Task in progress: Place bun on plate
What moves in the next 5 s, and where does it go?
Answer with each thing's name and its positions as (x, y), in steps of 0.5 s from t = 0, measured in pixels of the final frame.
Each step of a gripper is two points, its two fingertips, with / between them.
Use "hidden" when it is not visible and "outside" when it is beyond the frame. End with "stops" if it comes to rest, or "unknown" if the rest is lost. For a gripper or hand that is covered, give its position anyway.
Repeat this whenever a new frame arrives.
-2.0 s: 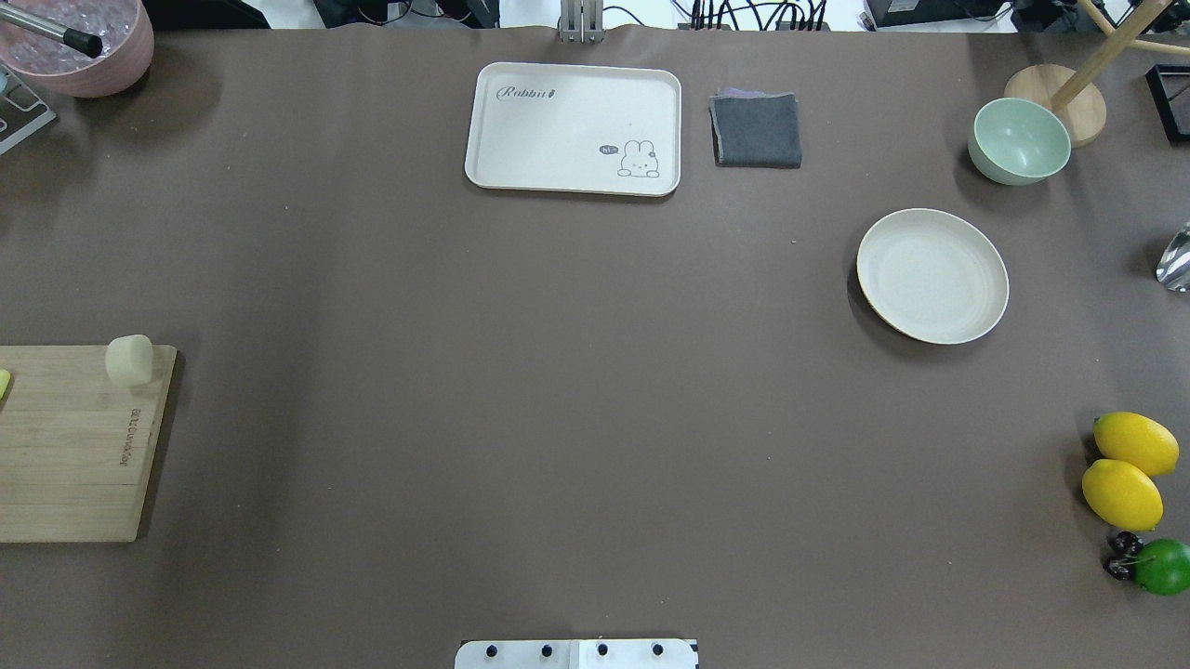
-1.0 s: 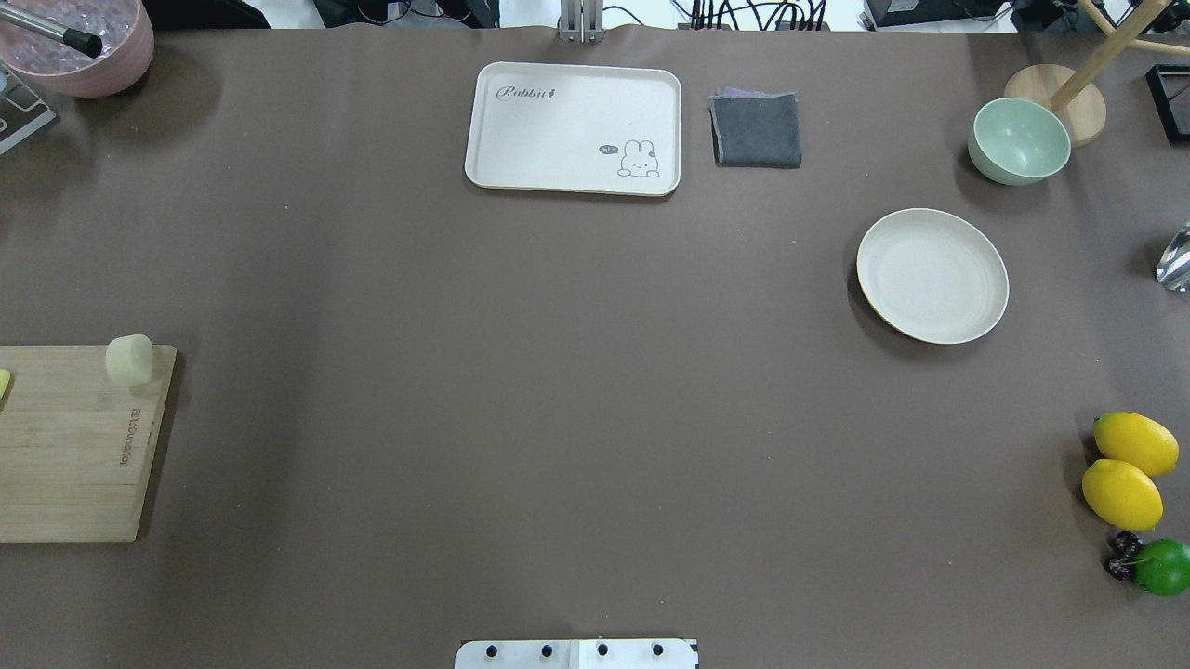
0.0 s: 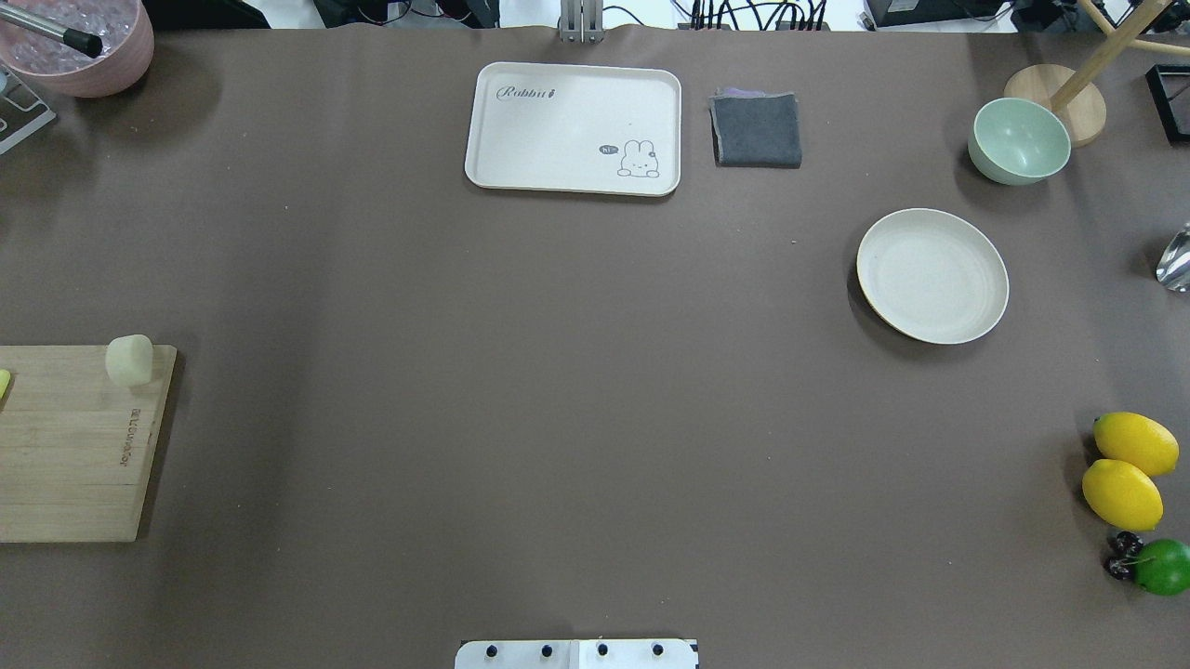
robot's right gripper: outside outside outside outside outside outside outside (1161, 229)/outside (1056, 250)/(1115, 246) (999, 274)/(1057, 272) (989, 293)/(1042, 290)

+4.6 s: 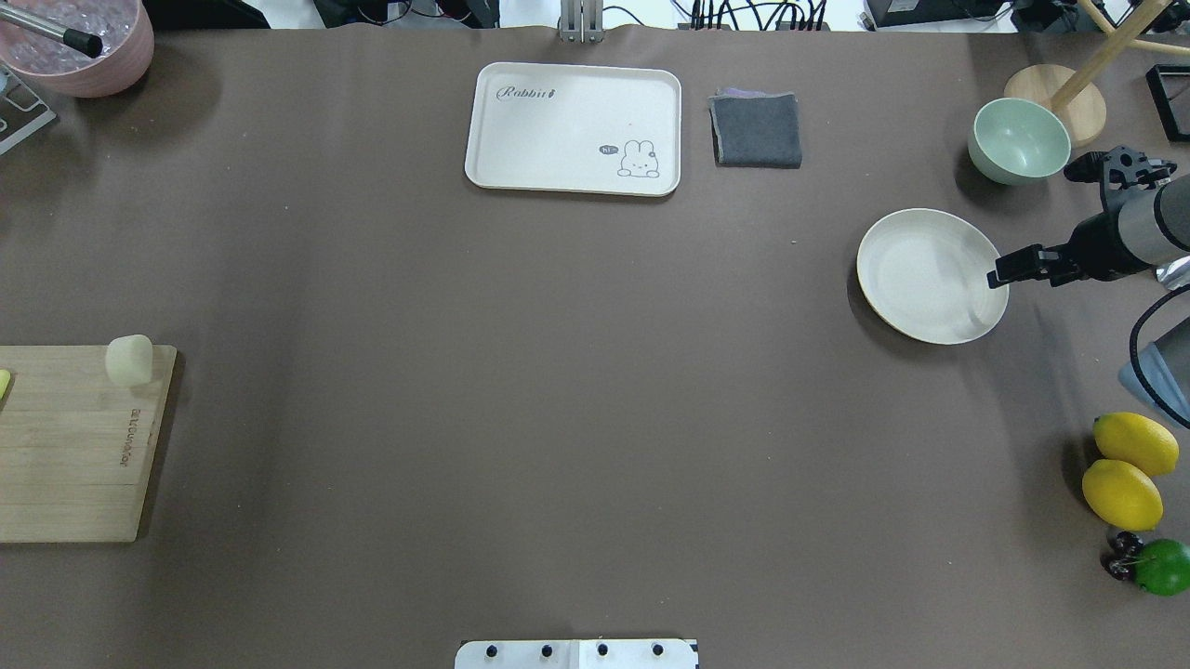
round white plate: (932, 275) (952, 281) (959, 283) (950, 262) (889, 245) (764, 255) (682, 282) (599, 310) (549, 333) (556, 350) (560, 359)
robot's left gripper: outside outside outside outside outside outside outside/(24, 247) outside/(35, 254) outside/(36, 255) outside/(37, 254) outside/(47, 257)
robot's right gripper: (993, 280)/(1051, 278) (992, 297)/(1033, 294) (1009, 285)/(1016, 284) (1035, 258)/(1038, 259) (967, 227)/(969, 227) (839, 262)/(842, 263) (706, 304)/(709, 305) (629, 333)/(633, 334) (624, 348)/(627, 349) (634, 361)/(637, 362) (620, 360)/(657, 368)

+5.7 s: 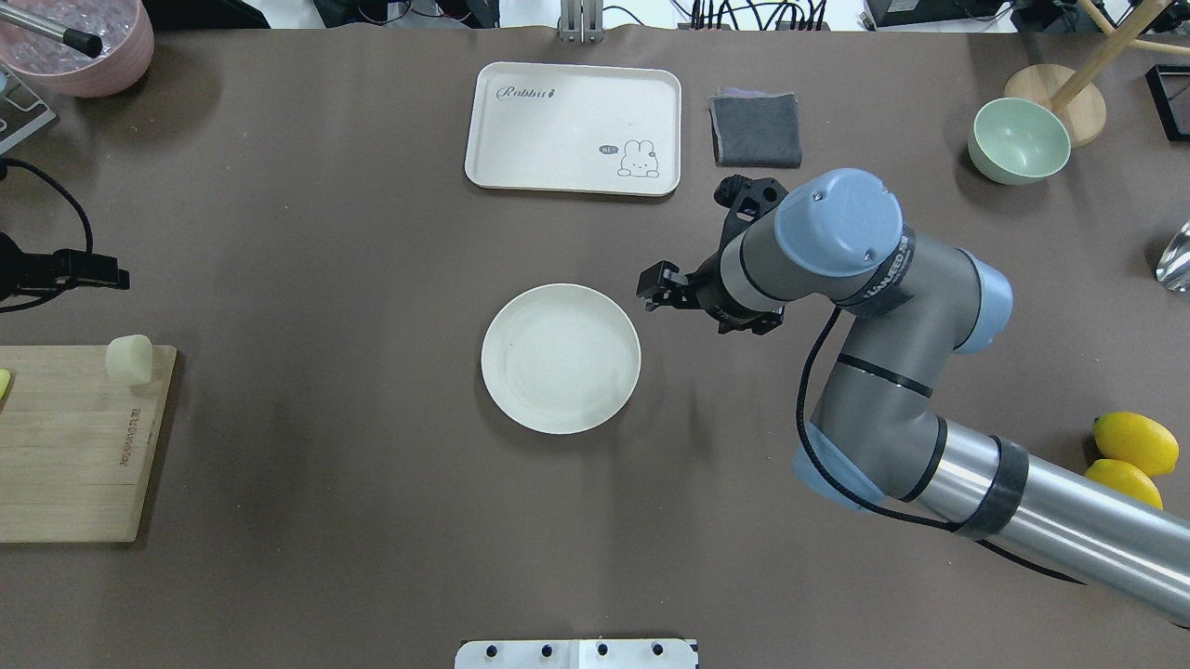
pale steamed bun: (130, 361) (130, 361) (130, 361) (130, 361) (130, 361) (130, 360) (131, 357) (136, 350) (159, 324) (274, 278) (397, 266)
robot's left gripper: (67, 295)/(139, 289) (96, 323)/(167, 320) (90, 344)/(162, 342) (80, 351)/(153, 350) (90, 355)/(153, 354) (106, 359)/(147, 358) (116, 358)/(142, 358) (118, 349)/(142, 349) (152, 317)/(174, 317) (254, 256)/(278, 256) (391, 260)/(416, 257)
robot's right gripper: (675, 289)/(742, 309) (714, 272)/(781, 289) (726, 267)/(793, 284) (729, 268)/(796, 285) (728, 270)/(795, 287) (727, 271)/(794, 288) (727, 271)/(794, 288) (726, 271)/(793, 288) (725, 269)/(792, 287) (752, 257)/(819, 275) (864, 245)/(932, 254)

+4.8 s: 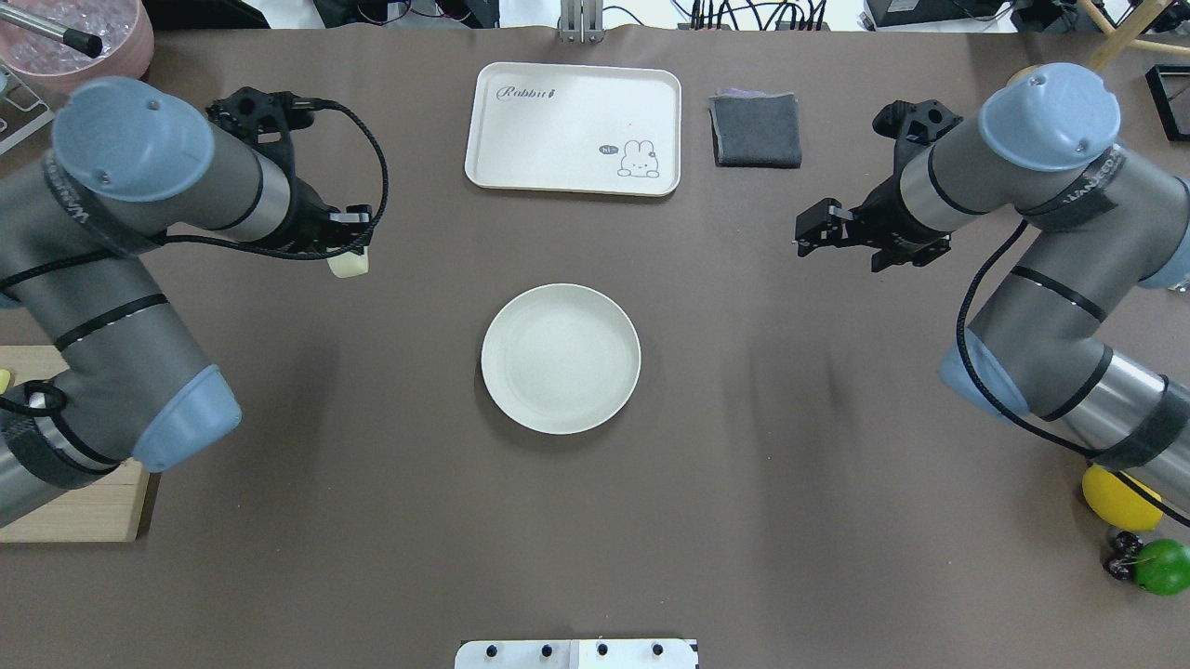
pale steamed bun: (348, 251) (455, 284) (522, 322) (552, 353) hidden hidden (563, 372) stops
robot's left gripper: (331, 248)/(355, 245) (455, 282)/(480, 278) (526, 330)/(550, 327) (541, 364)/(566, 361) (549, 368)/(576, 365) (537, 361)/(601, 354) (464, 302)/(537, 299) (371, 255)/(447, 255) (216, 203)/(295, 209) outside/(4, 135) outside
robot's right gripper: (801, 250)/(868, 264) (965, 243)/(1034, 248) (1109, 255)/(1176, 255) (1161, 264)/outside (1171, 262)/outside (1187, 254)/outside outside outside outside outside outside

